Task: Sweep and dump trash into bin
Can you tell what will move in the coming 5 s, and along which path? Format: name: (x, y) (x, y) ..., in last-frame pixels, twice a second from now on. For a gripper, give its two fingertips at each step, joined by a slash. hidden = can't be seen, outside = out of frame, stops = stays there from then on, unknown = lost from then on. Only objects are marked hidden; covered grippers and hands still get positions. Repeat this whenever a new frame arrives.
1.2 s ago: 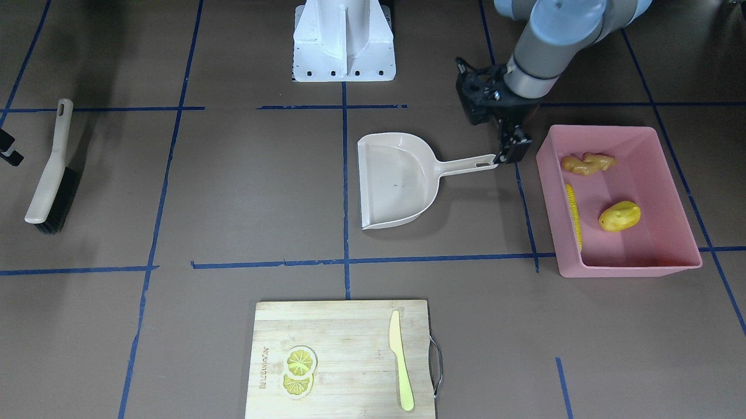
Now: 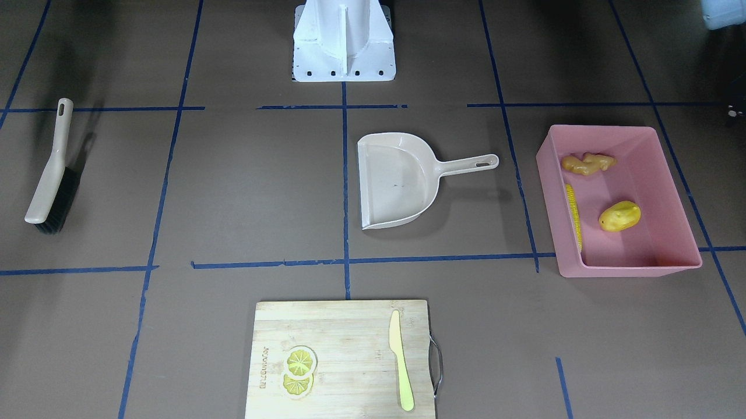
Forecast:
robot's left gripper: outside/(734, 126) outside outside outside outside outside outside outside outside outside outside

